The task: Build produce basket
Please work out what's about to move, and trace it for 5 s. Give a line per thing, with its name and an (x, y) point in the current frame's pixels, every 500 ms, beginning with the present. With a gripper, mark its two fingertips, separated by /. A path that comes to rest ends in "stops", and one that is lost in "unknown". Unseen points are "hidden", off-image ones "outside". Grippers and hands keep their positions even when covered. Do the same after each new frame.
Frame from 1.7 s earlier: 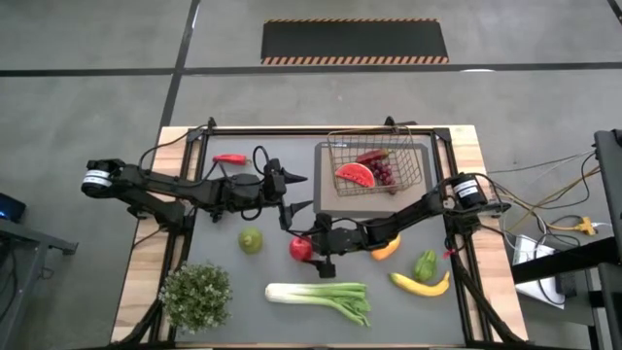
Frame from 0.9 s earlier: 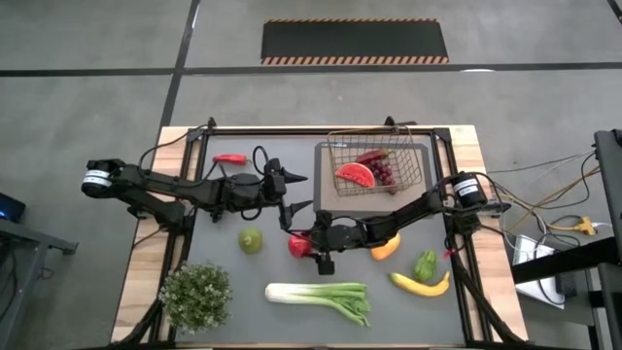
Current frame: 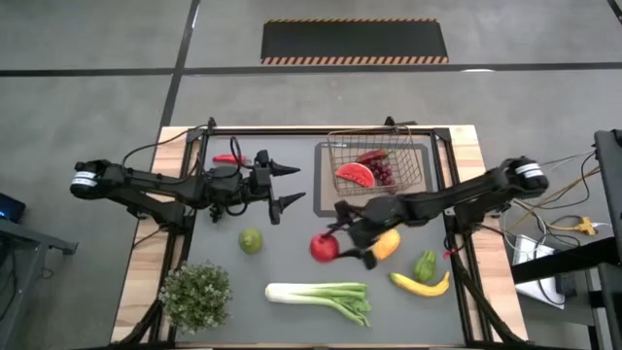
red pomegranate: (324, 248) (353, 269) (348, 178) (354, 153) (351, 158) stops
robot's right gripper: (331, 255)/(323, 238) (369, 272)/(353, 259) (339, 179)/(347, 164) (348, 155)/(358, 144) (344, 153)/(356, 143) (343, 153)/(357, 141) (341, 149)/(347, 142) (349, 148)/(349, 148) (346, 158)/(346, 158) (345, 168)/(345, 168) (348, 165)/(348, 165)

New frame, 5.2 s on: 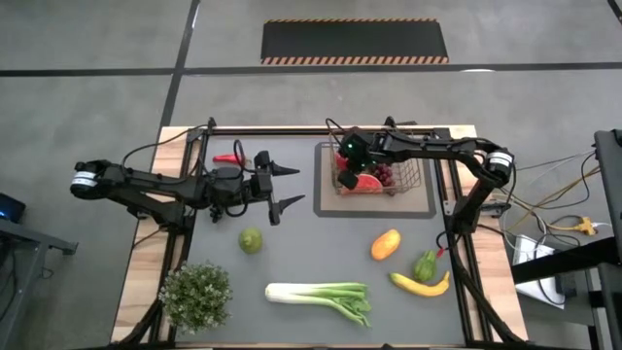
red chili pepper: (230, 159) (230, 159) hidden (230, 159) (230, 159) (230, 159) (230, 159) (230, 159) (230, 159) (253, 165) (290, 175)
robot's left gripper: (300, 172)/(304, 194) (300, 171)/(304, 193) (274, 157)/(282, 176) (247, 142)/(254, 159) (240, 146)/(245, 162) (239, 146)/(243, 162) (240, 150)/(243, 166) (240, 152)/(243, 164) (243, 155)/(244, 160) (252, 150)/(252, 152) (288, 149)/(288, 151)
robot's right gripper: (346, 163)/(346, 163) (346, 157)/(346, 157) (354, 173)/(354, 173) (356, 190)/(356, 190) (357, 193)/(357, 193) (357, 195)/(357, 195) (357, 195)/(357, 195) (357, 195)/(357, 195) (357, 202)/(357, 202) (356, 204)/(356, 204) (350, 203)/(350, 203)

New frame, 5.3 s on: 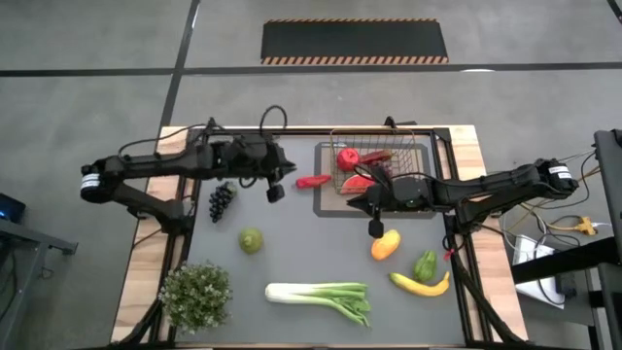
red chili pepper: (312, 181) (312, 181) (312, 181) (312, 176) (309, 161) (317, 163) (326, 182) (333, 187) (340, 182) (363, 158) (388, 158)
robot's left gripper: (295, 166)/(296, 168) (304, 175)/(306, 184) (304, 171)/(308, 187) (302, 177)/(304, 182) (296, 155)/(298, 160) (310, 169)/(312, 175) (320, 184)/(321, 191) (329, 189)/(330, 197) (329, 185)/(331, 203) stops
robot's right gripper: (346, 203)/(346, 203) (347, 209)/(348, 198) (348, 214)/(351, 197) (349, 213)/(351, 198) (347, 212)/(349, 197) (347, 206)/(349, 191) (339, 198)/(342, 180) (330, 191)/(332, 178) (331, 187)/(332, 184) (358, 150)/(360, 147) (387, 152)/(389, 151)

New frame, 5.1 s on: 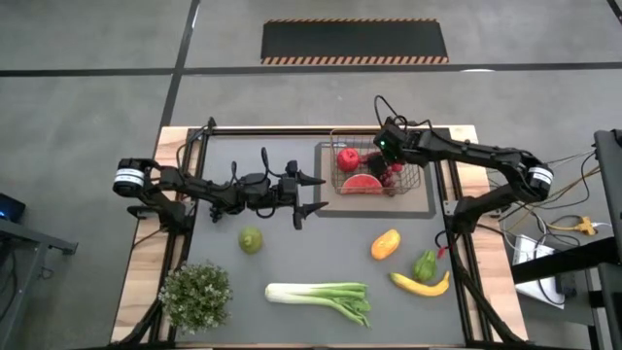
robot's left gripper: (326, 183)/(329, 202) (326, 183)/(329, 202) (326, 183)/(329, 202) (327, 186)/(329, 205) (324, 207)/(325, 225) (277, 222)/(284, 239) (245, 232)/(256, 246) (239, 233)/(249, 247) (242, 237)/(245, 242) (260, 239)/(262, 244) (286, 216)/(288, 221)
robot's right gripper: (388, 152)/(390, 151) (389, 157)/(394, 155) (388, 156)/(397, 152) (382, 151)/(390, 146) (362, 179)/(368, 170) (354, 193)/(358, 183) (354, 193)/(358, 183) (355, 194)/(359, 184) (357, 196)/(360, 186) (363, 198)/(365, 187) (375, 206)/(376, 194)

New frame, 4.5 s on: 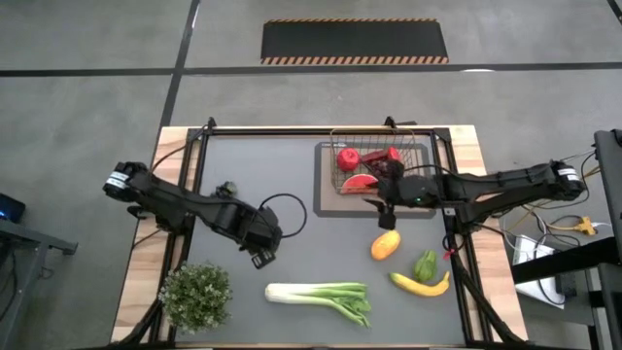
green pear: hidden hidden hidden (355, 168) (356, 163) (352, 170) (346, 173) stops
robot's left gripper: (260, 239)/(262, 244) (286, 216)/(288, 221) (319, 182)/(320, 187) (341, 161)/(343, 166) (346, 157)/(346, 162) (341, 164)/(342, 169) (341, 164)/(342, 172) (347, 161)/(348, 169) (356, 154)/(358, 162) (358, 189)/(358, 198) (333, 219)/(332, 229)
robot's right gripper: (363, 198)/(365, 187) (375, 206)/(376, 194) (384, 209)/(383, 197) (384, 209)/(383, 197) (384, 209)/(384, 198) (384, 209)/(384, 198) (384, 209)/(384, 198) (384, 209)/(384, 198) (384, 209)/(384, 198) (383, 210)/(382, 199) (368, 208)/(368, 199)

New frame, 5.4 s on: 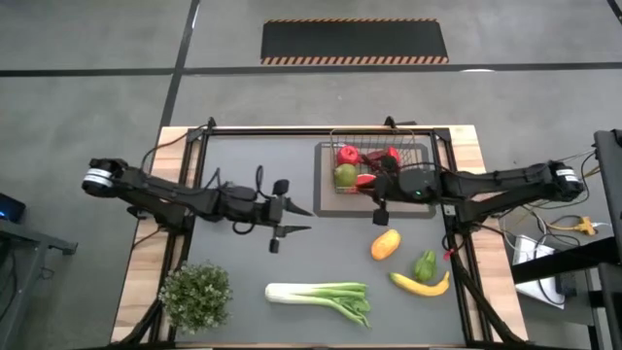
robot's left gripper: (313, 216)/(311, 226) (302, 211)/(301, 222) stops
robot's right gripper: (355, 188)/(355, 187) (349, 170)/(349, 170) (348, 173)/(348, 173) (349, 168)/(349, 168) (350, 174)/(350, 174) stops

